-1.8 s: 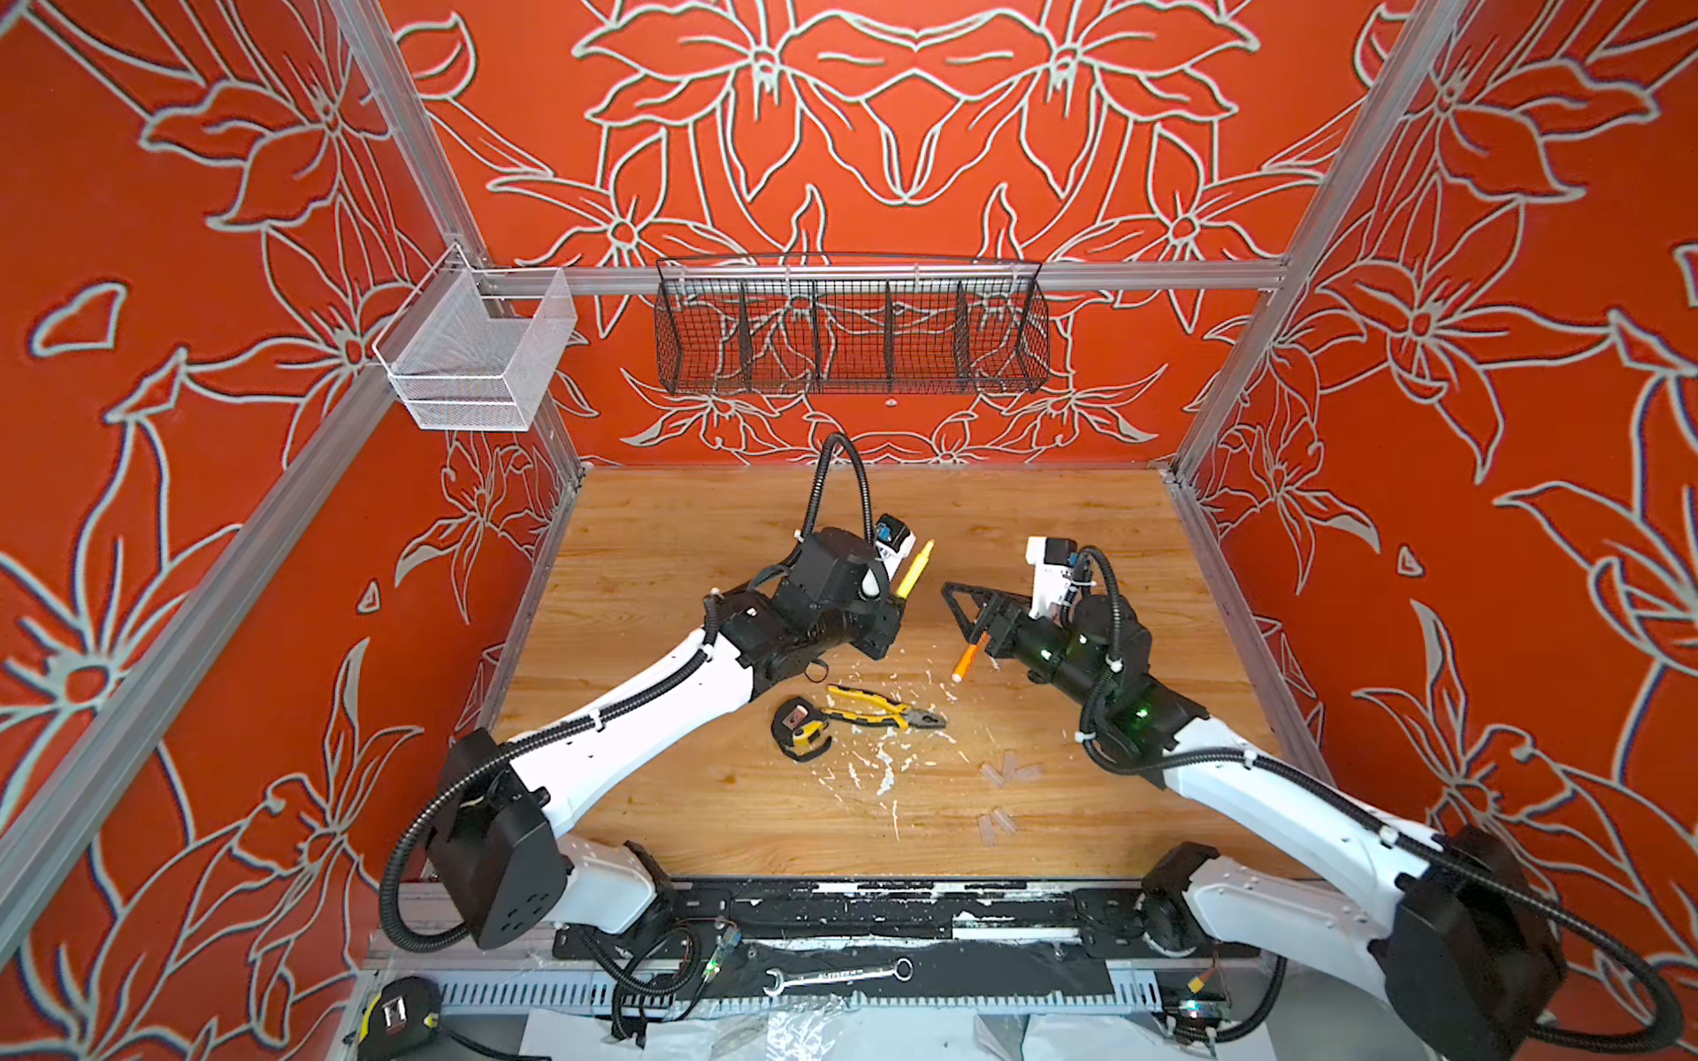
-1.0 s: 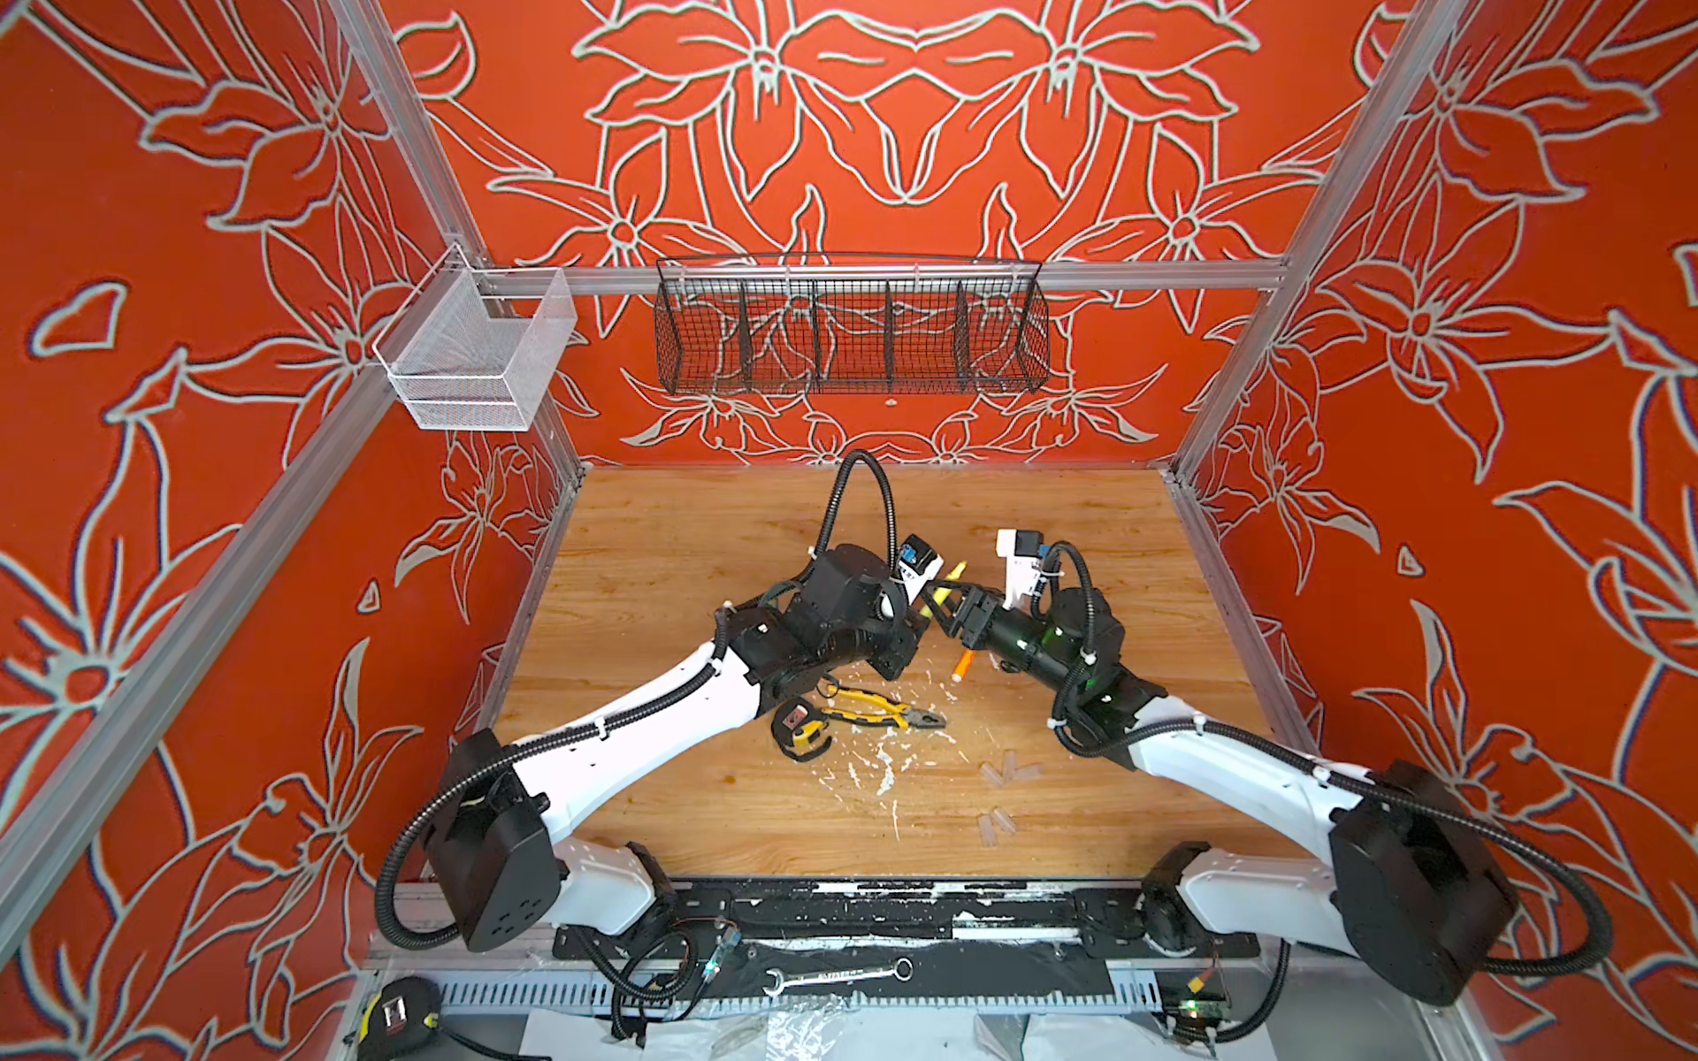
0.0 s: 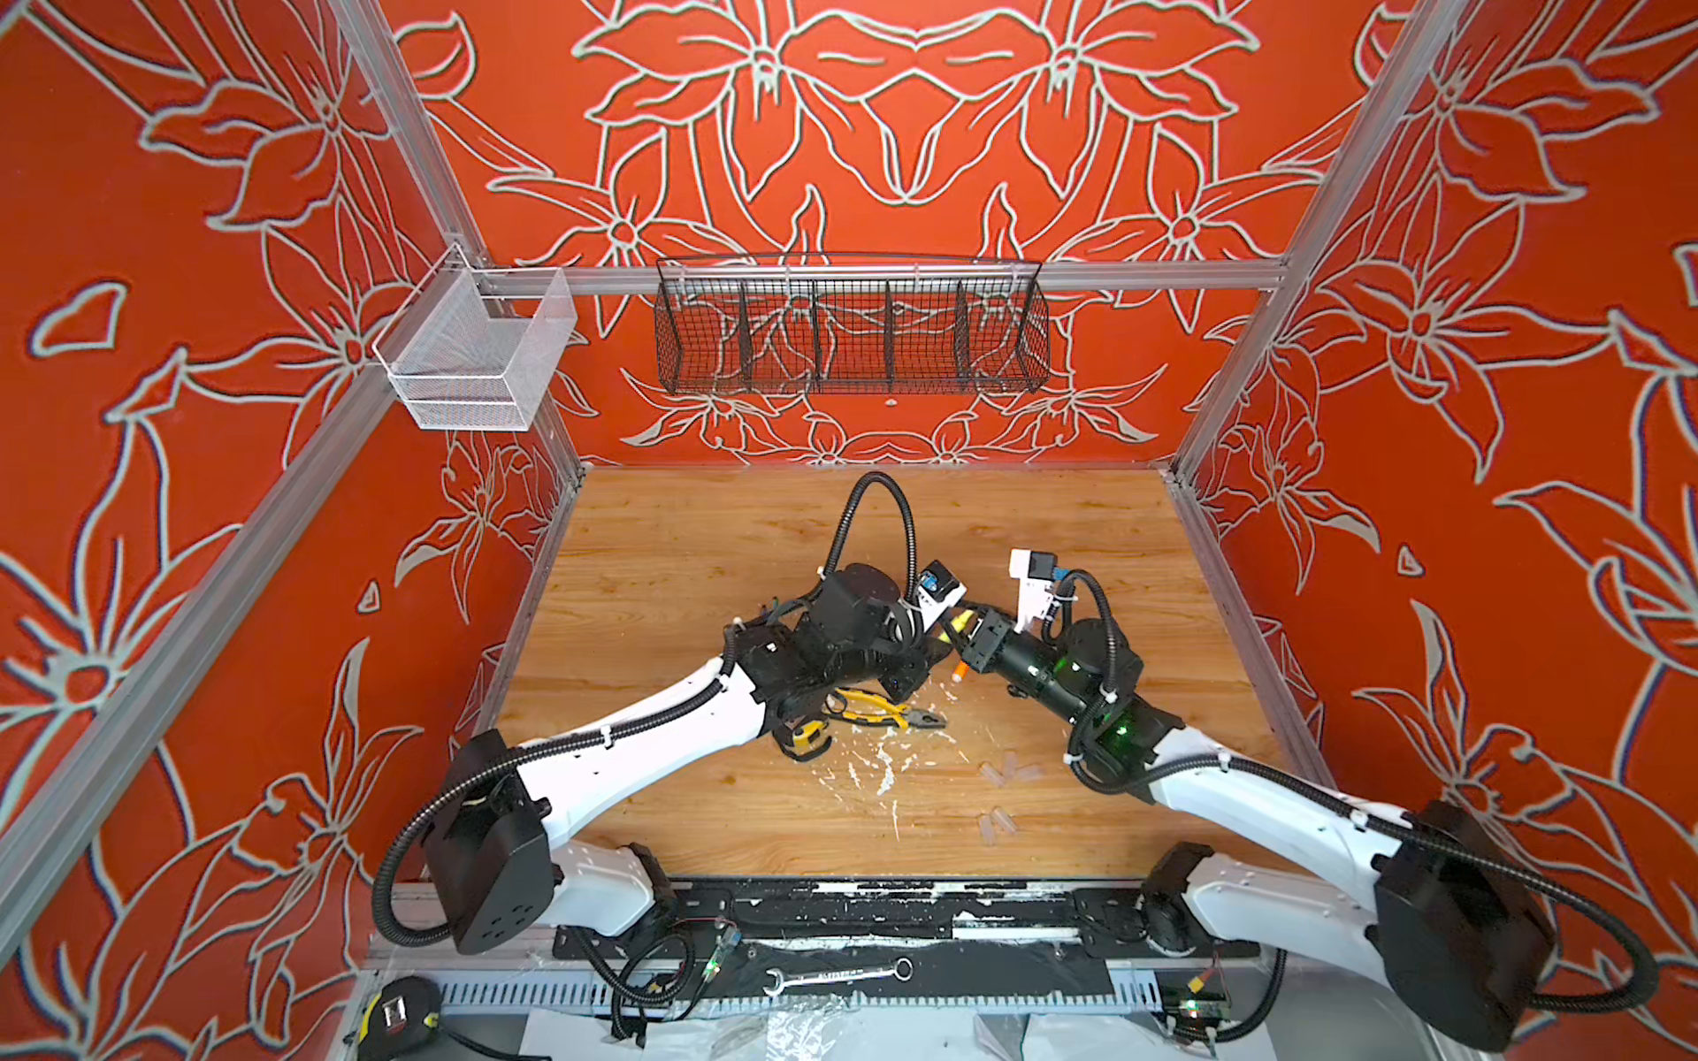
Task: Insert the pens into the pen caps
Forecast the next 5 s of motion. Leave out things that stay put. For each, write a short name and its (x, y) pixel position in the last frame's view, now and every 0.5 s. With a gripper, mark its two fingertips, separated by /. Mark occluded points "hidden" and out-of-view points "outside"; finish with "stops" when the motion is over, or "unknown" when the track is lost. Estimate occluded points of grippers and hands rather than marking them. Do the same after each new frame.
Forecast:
yellow pen: (950, 629) (958, 631) (966, 631) (929, 606) (892, 580) (868, 564) (865, 562) (865, 562) (865, 563) (865, 570) (876, 584)
clear pen cap: (987, 828) (987, 828) (987, 828) hidden hidden hidden hidden hidden hidden (936, 543) (906, 510)
robot's left gripper: (933, 629)/(948, 647) (940, 631)/(953, 648) (951, 645)/(955, 651) (905, 603)/(913, 609) (867, 581)/(875, 584) (863, 582)/(871, 585) (862, 579)/(871, 582) (861, 578)/(870, 581) (863, 582)/(871, 586) (870, 588)/(878, 592) (885, 601)/(892, 605)
robot's right gripper: (930, 602)/(933, 603) (936, 603)/(939, 604) (950, 600)/(954, 601) (950, 607)/(969, 610) (956, 744)/(979, 736) (965, 820)/(986, 810) (976, 839)/(997, 830) (971, 832)/(982, 828) (937, 729)/(948, 726) (940, 502)/(950, 500) (891, 525)/(900, 523)

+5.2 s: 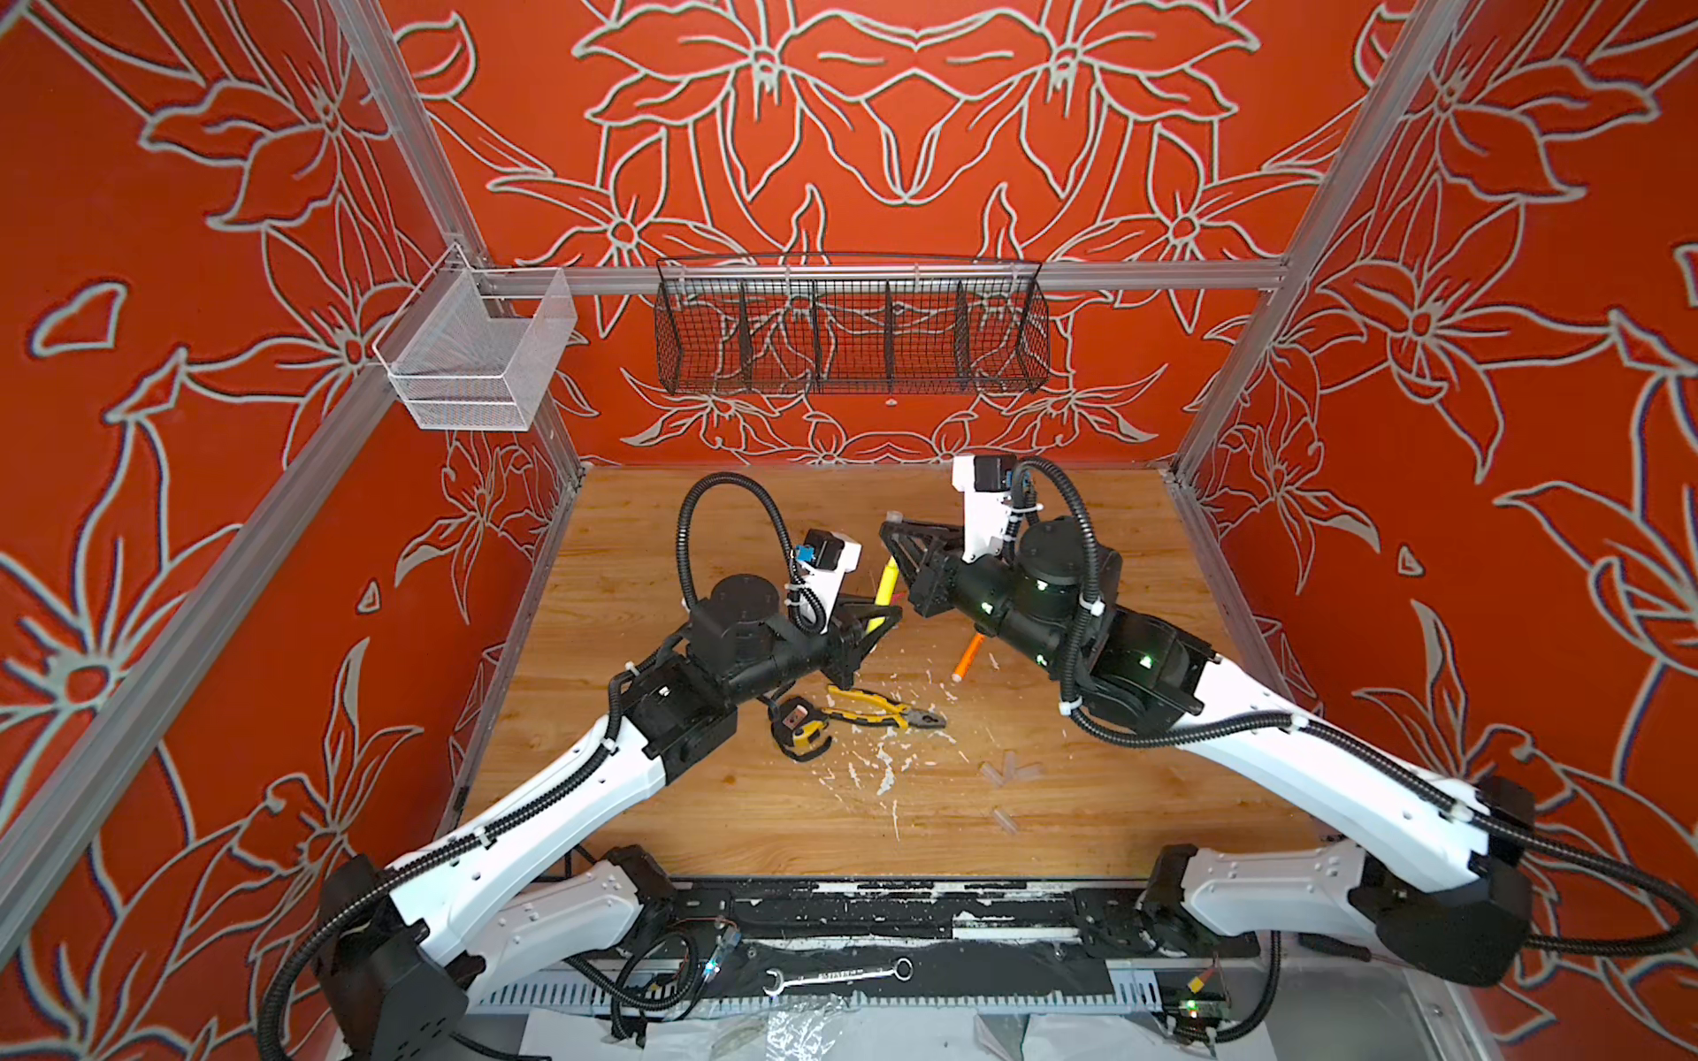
clear pen cap: (894, 520) (892, 516) (889, 515) (892, 513) (892, 514) (888, 518) (885, 528) (876, 538) (877, 546) (886, 561) (886, 564)

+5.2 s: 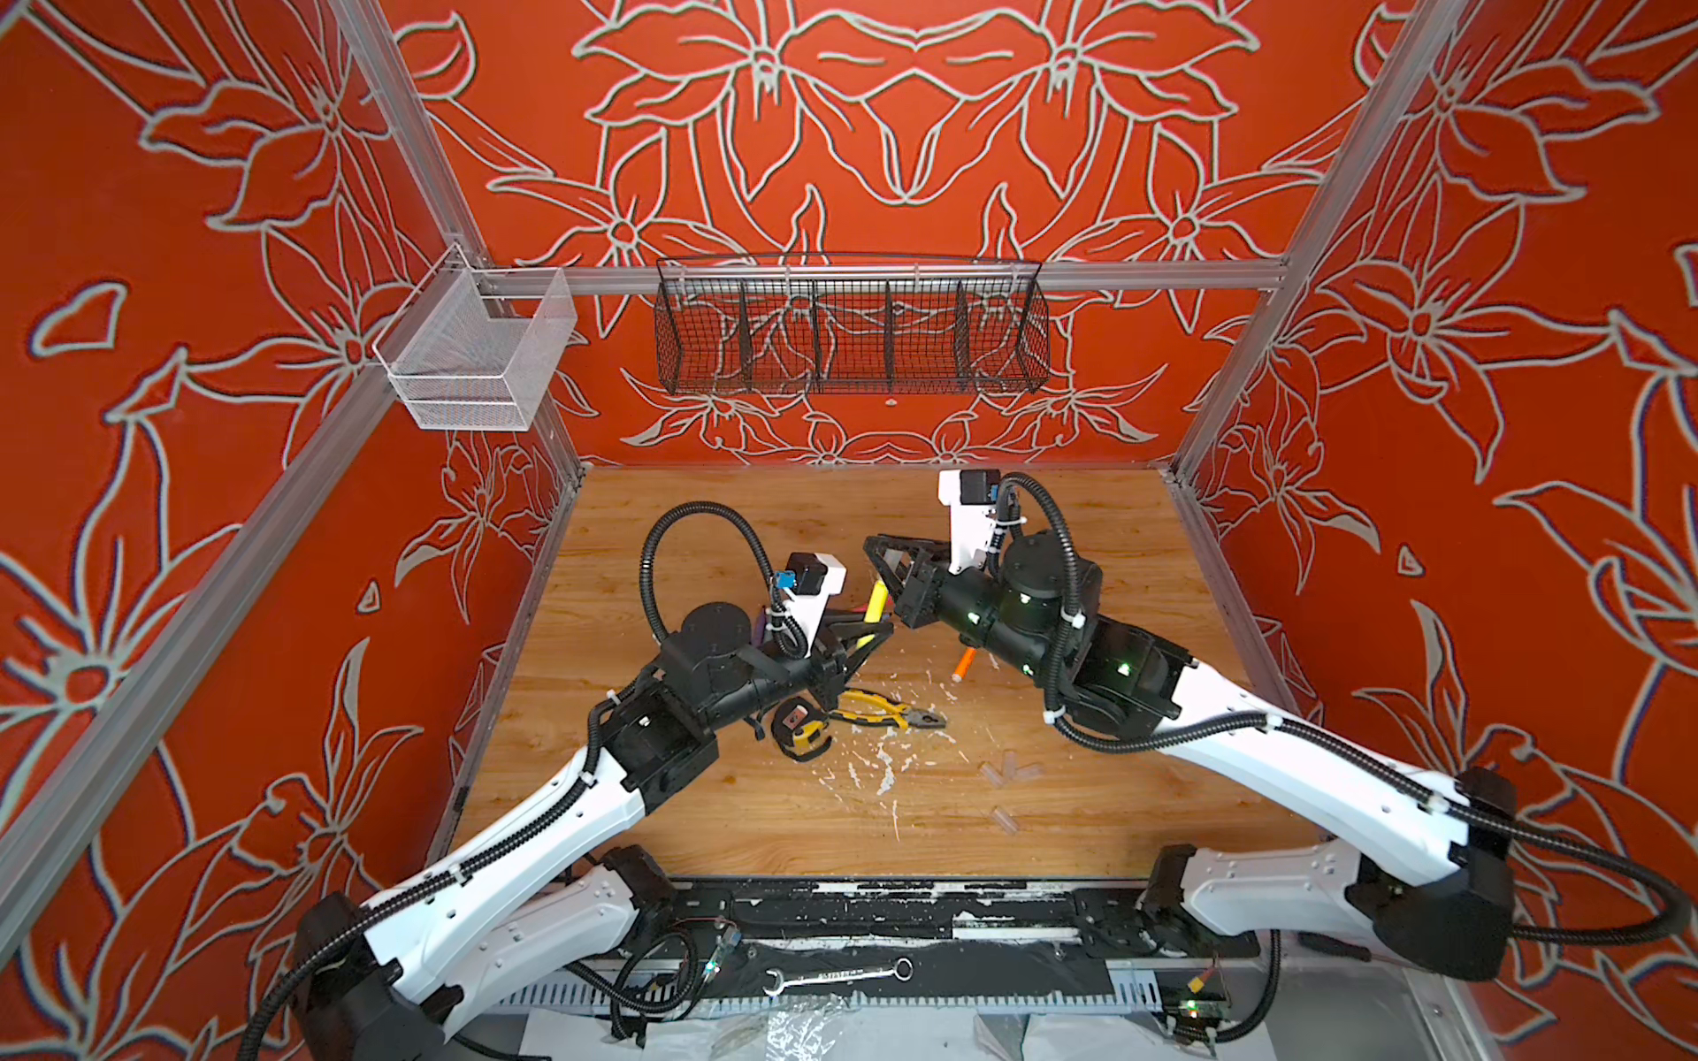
yellow pen: (875, 602) (886, 639) (882, 671) (876, 666) (863, 626) (847, 578) (859, 582) (896, 605) (931, 615) hidden (960, 654)
clear pen cap: (886, 565) hidden hidden hidden hidden (844, 530) (860, 553) hidden hidden hidden hidden
robot's left gripper: (882, 619)/(889, 625) (889, 649)/(895, 655) (889, 678)/(894, 684) (870, 668)/(877, 675) (879, 668)/(884, 676) (885, 670)/(891, 677) (851, 607)/(859, 610) (911, 618)/(919, 618) (927, 631)/(934, 632) (931, 645)/(939, 646) (921, 639)/(971, 640)
robot's right gripper: (864, 546)/(872, 544) (880, 586)/(888, 584) (882, 623)/(889, 621) (869, 624)/(877, 622) (878, 624)/(884, 621) (885, 627)/(893, 625) (945, 658)/(989, 634) (1026, 619)/(1082, 620) (1030, 614)/(1083, 621) (1012, 617)/(1060, 624) (1014, 615)/(1058, 626)

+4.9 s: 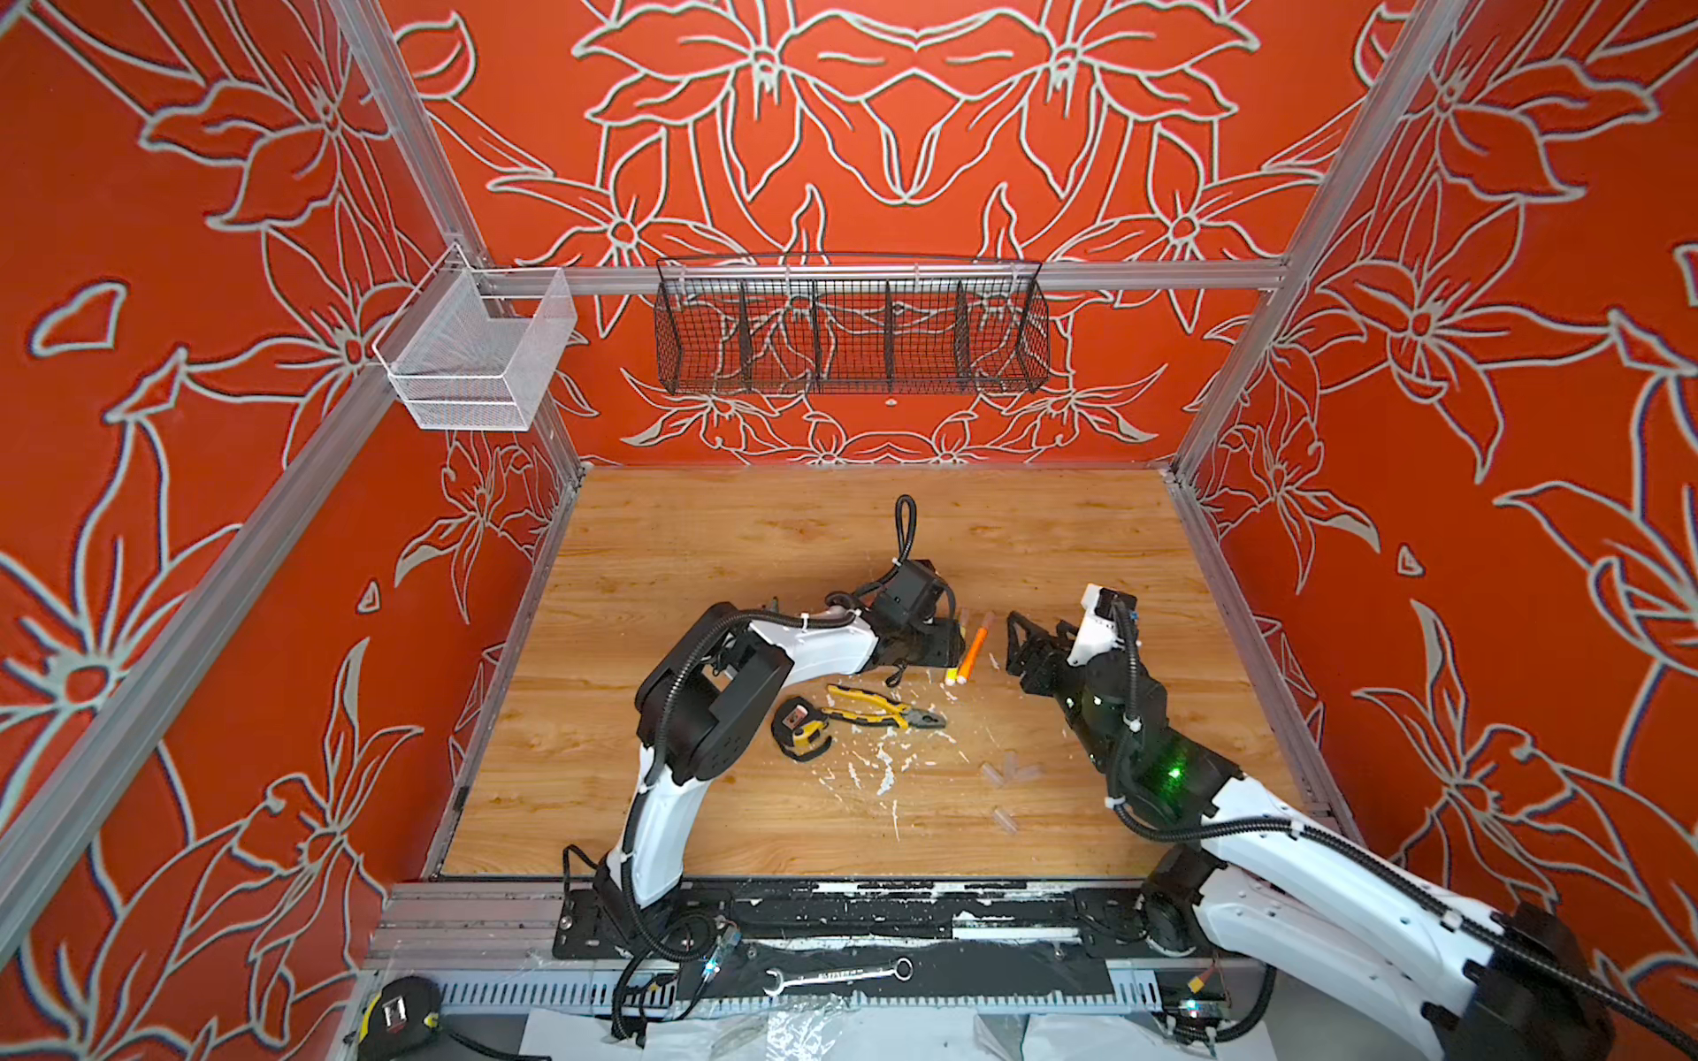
robot's left gripper: (926, 643)/(963, 645) (965, 588)/(1006, 569) (993, 574)/(1021, 554) (982, 567)/(1014, 546) (973, 571)/(1009, 552) (948, 569)/(987, 551) (832, 621)/(883, 607) (800, 651)/(861, 645) (809, 632)/(870, 639) (820, 624)/(879, 637) (831, 637)/(883, 652)
robot's right gripper: (1013, 614)/(1059, 623) (985, 621)/(1022, 637) (951, 621)/(985, 638) (941, 609)/(974, 624) (931, 610)/(966, 622) (907, 611)/(936, 616) (907, 609)/(935, 609) (928, 616)/(965, 615) (973, 613)/(1024, 612) (986, 620)/(1040, 619) (992, 622)/(1047, 621)

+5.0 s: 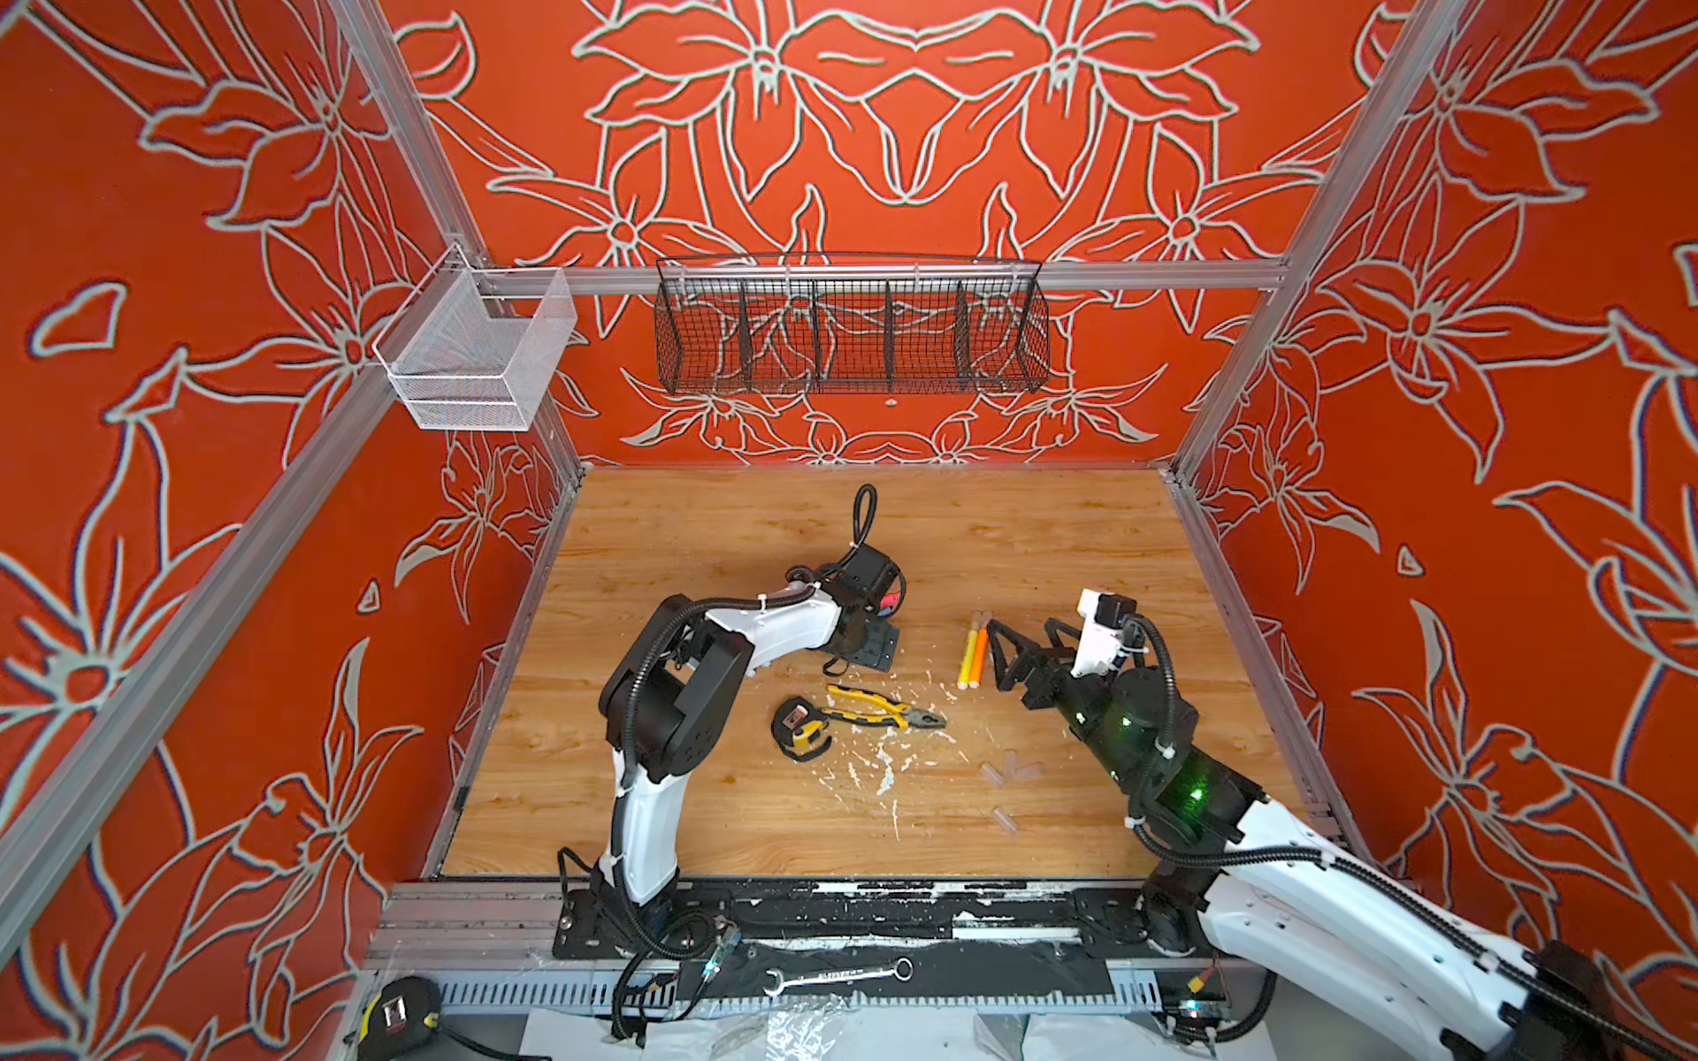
blue pen: hidden hidden hidden hidden (904, 581) (908, 604) (917, 603) (908, 607) (895, 611) (880, 601) (849, 576)
robot's left gripper: (831, 637)/(883, 652) (847, 640)/(875, 649) (849, 632)/(872, 639) (867, 628)/(873, 630) (894, 590)/(900, 594) (897, 617)/(903, 622) (907, 618)/(912, 625) (901, 616)/(910, 627) (908, 616)/(915, 624) (891, 601)/(899, 608) (866, 582)/(875, 587)
robot's right gripper: (992, 622)/(1047, 621) (995, 622)/(1050, 622) (996, 623)/(1050, 622) (1007, 620)/(1059, 620) (1010, 614)/(1056, 615) (931, 604)/(956, 595) (908, 597)/(920, 592) (906, 597)/(912, 594) (890, 607)/(896, 604) (937, 606)/(962, 602) (961, 671)/(993, 671)

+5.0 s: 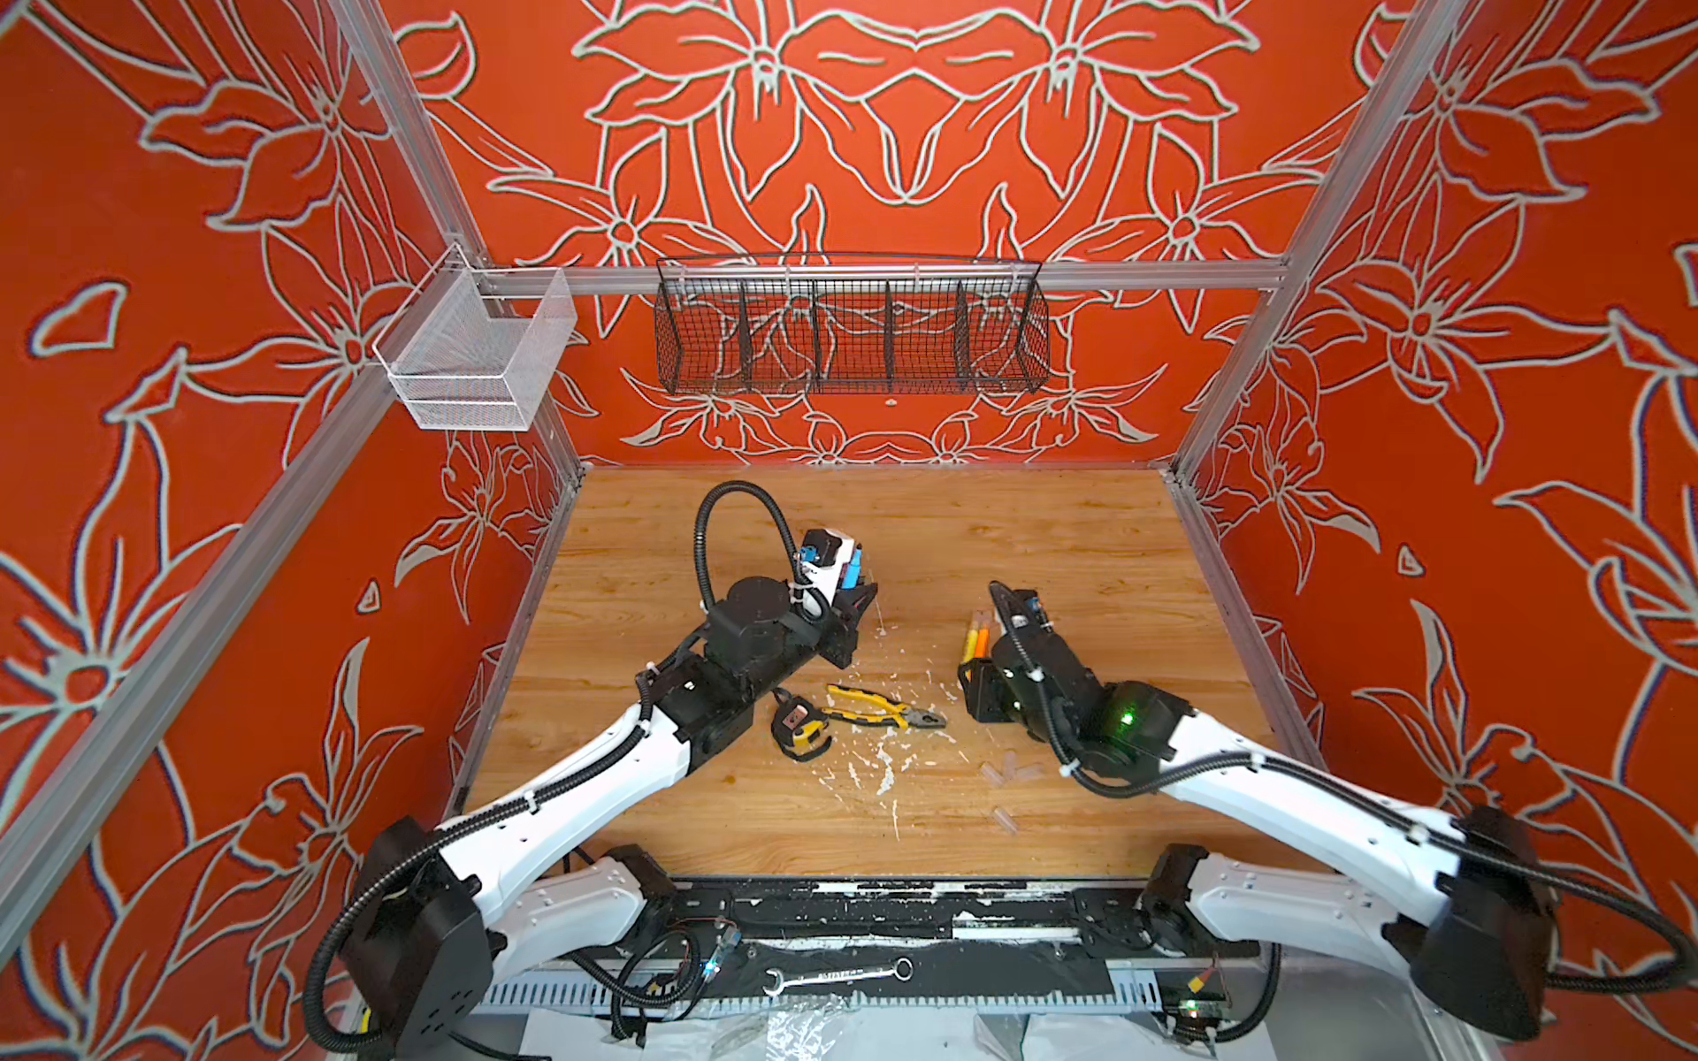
blue pen: (849, 576) (844, 573) (838, 576) (815, 584) (794, 592) (786, 594) (784, 600) (788, 607) (804, 602) (839, 605) (875, 609)
clear pen cap: (1027, 775) hidden hidden hidden hidden hidden hidden hidden hidden hidden (974, 554)
robot's left gripper: (866, 582)/(875, 587) (859, 580)/(869, 585) (855, 582)/(864, 587) (842, 585)/(851, 588) (829, 601)/(838, 603) (818, 600)/(827, 601) (818, 603)/(827, 605) (814, 617)/(822, 620) (836, 612)/(845, 615) (880, 618)/(887, 623) (908, 627)/(915, 632)
robot's right gripper: (961, 671)/(993, 671) (1010, 751)/(1045, 751) (1028, 786)/(1058, 787) (1026, 777)/(1057, 777) (1025, 762)/(1056, 763) (1030, 753)/(1056, 755) (1032, 748)/(1049, 749) (1031, 743)/(1041, 744) (1024, 700)/(1034, 702) (1019, 625)/(1027, 629) (987, 553)/(992, 556)

